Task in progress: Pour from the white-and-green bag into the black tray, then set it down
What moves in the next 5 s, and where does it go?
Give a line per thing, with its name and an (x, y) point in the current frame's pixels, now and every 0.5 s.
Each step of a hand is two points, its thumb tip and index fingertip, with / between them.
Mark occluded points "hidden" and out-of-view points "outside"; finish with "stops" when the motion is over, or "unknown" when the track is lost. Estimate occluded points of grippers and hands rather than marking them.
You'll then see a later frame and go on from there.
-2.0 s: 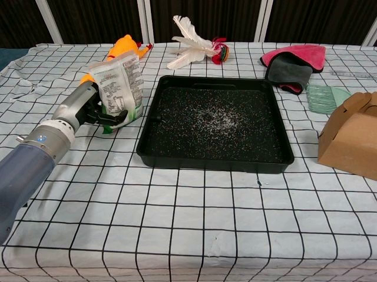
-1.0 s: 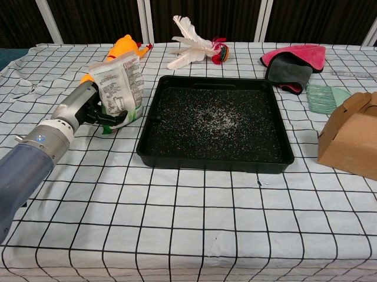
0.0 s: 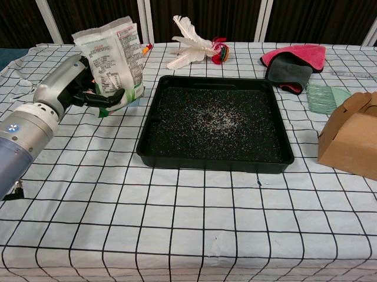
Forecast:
white-and-green bag: (113, 66) (129, 44) (145, 33) (156, 40) (157, 56) (162, 65) (166, 69) (168, 71) (167, 73) (169, 74) (169, 76)
five-fingered robot hand: (124, 91)/(118, 68) (127, 72)/(129, 45) (135, 56)/(145, 32) (144, 61)/(156, 38) (145, 76)/(159, 52) (151, 83)/(166, 59) (156, 87)/(170, 62) (160, 88)/(171, 63) (159, 90)/(169, 64) (161, 90)/(170, 65) (164, 91)/(170, 66)

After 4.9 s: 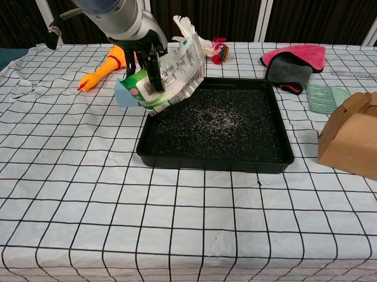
white-and-green bag: (168, 76) (173, 78) (170, 82) (169, 83) (168, 79) (174, 65) (176, 41) (162, 19) (126, 22) (95, 41) (95, 60)
five-fingered robot hand: (163, 91)/(170, 66) (168, 92)/(172, 68) (167, 96)/(168, 71) (166, 96)/(166, 72) (165, 92)/(166, 68) (169, 79)/(173, 54) (171, 55)/(176, 30) (156, 33)/(161, 10) (124, 39)/(126, 16) (96, 63)/(94, 40) (98, 82)/(93, 60)

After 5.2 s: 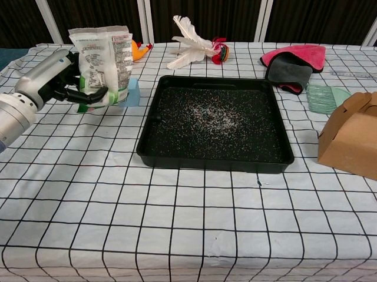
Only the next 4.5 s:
white-and-green bag: (103, 68) (112, 82) (122, 84) (131, 86) (131, 88) (127, 91) (130, 93) (132, 95) stops
five-fingered robot hand: (107, 89)/(102, 67) (114, 101)/(111, 80) (124, 103)/(122, 82) (134, 103)/(132, 83) (134, 105)/(134, 83) (131, 110)/(133, 81) (130, 106)/(132, 72) (115, 98)/(119, 61) (95, 93)/(105, 53) outside

